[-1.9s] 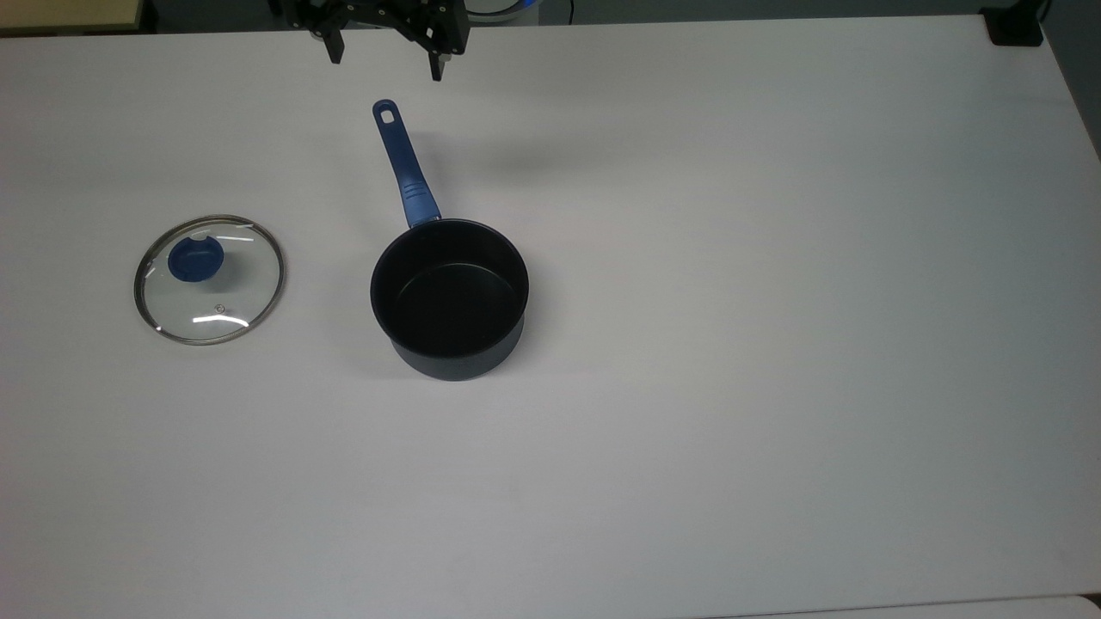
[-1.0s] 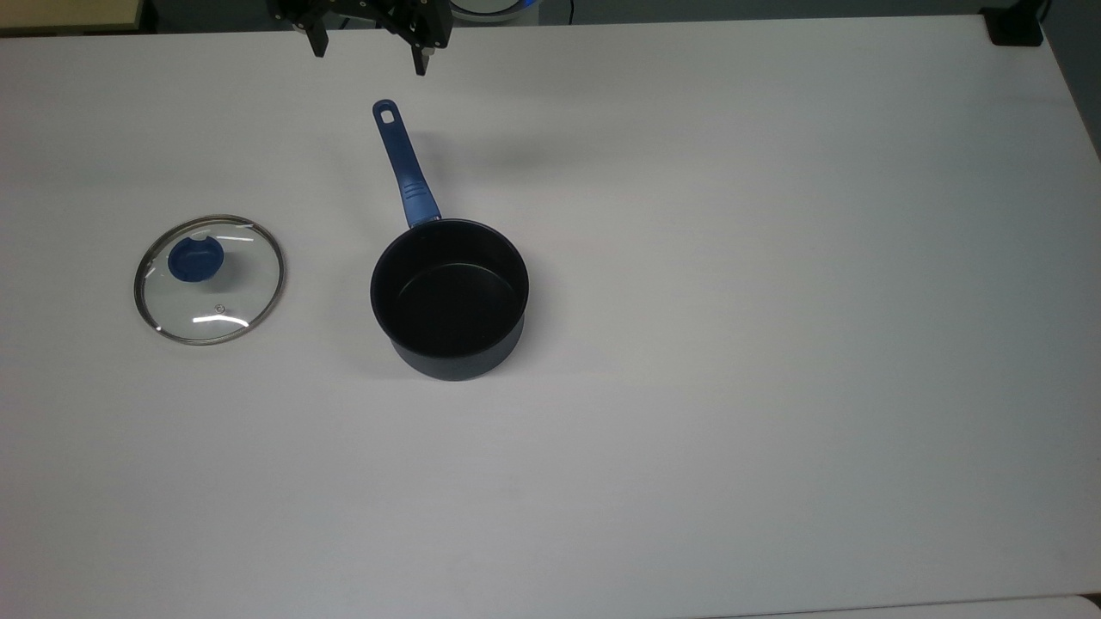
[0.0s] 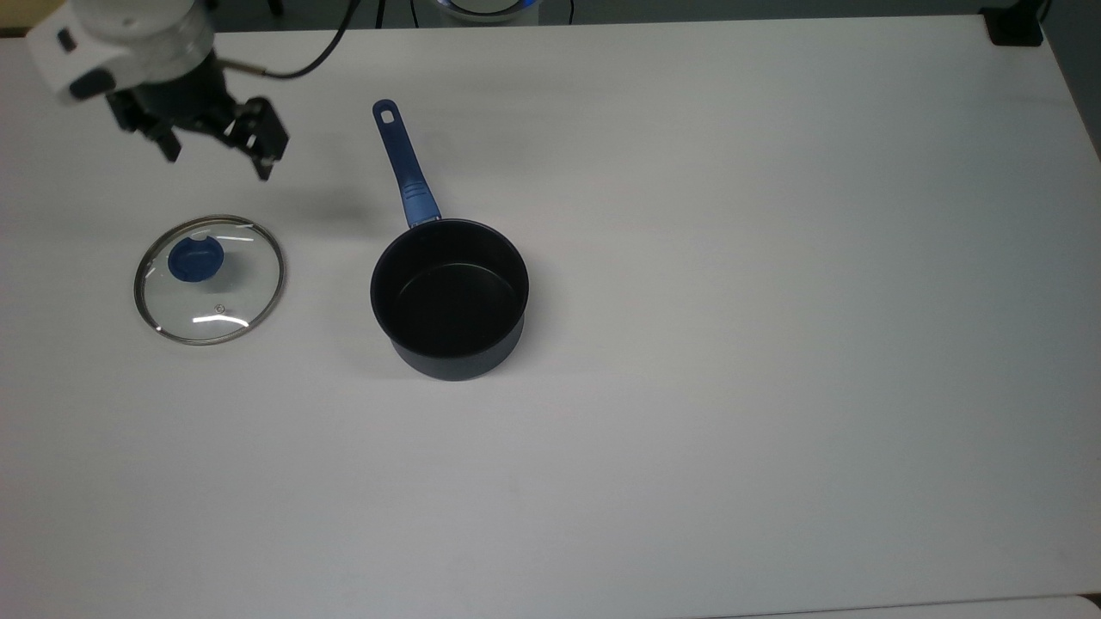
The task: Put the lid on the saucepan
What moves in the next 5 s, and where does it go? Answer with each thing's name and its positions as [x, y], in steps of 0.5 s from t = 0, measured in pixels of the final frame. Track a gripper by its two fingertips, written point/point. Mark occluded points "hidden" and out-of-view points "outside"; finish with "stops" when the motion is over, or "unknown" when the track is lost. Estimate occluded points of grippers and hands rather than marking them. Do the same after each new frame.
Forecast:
glass lid with blue knob: [208, 279] [208, 279] [208, 279] [208, 279] [209, 278] [189, 257] [256, 257] [357, 269] [439, 278] [453, 291] [460, 296]
black robot gripper: [172, 160]/[263, 179] [133, 220]/[217, 237] [145, 245]/[225, 262] [159, 260]/[235, 277] [168, 262]/[227, 276] [146, 239]/[207, 254] [215, 237]/[277, 253] [319, 246]/[381, 263] [406, 254]/[468, 269] [423, 268]/[484, 284] [426, 273]/[487, 289]

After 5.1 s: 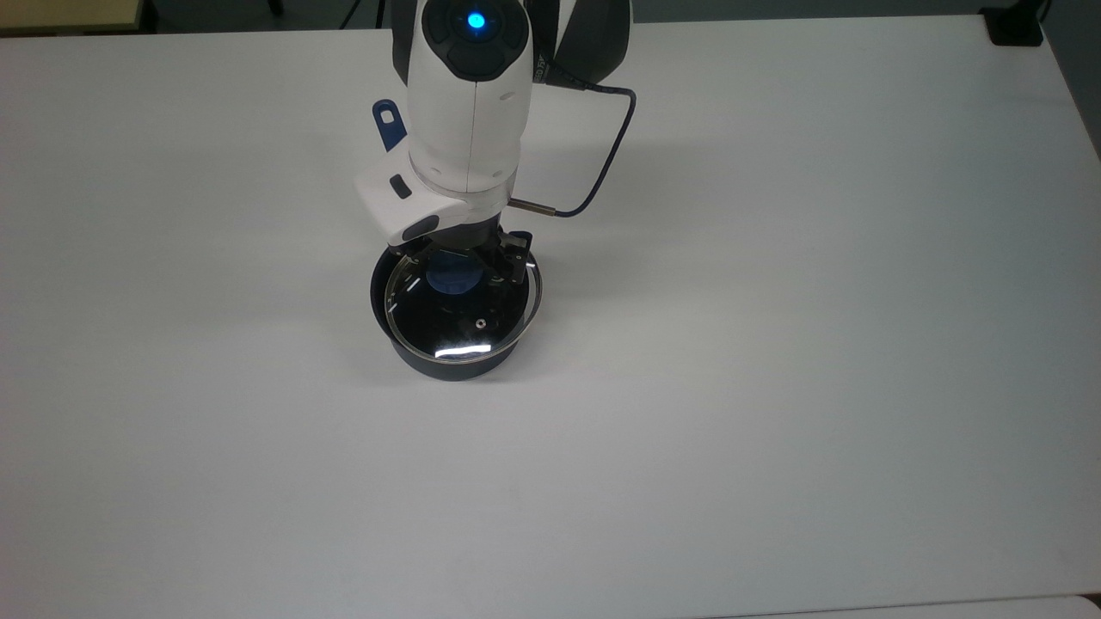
glass lid with blue knob: [461, 296] [451, 292] [443, 287] [434, 279] [427, 275] [425, 277] [425, 278] [427, 280] [431, 286] [437, 289] [439, 291]
black robot gripper: [427, 273]/[487, 289] [415, 271]/[475, 287] [406, 265]/[466, 281] [396, 258]/[456, 273] [390, 254]/[450, 270] [391, 256]/[449, 272] [391, 258]/[451, 273] [392, 258]/[451, 273] [396, 266]/[455, 281] [402, 269]/[464, 284] [399, 271]/[475, 288]

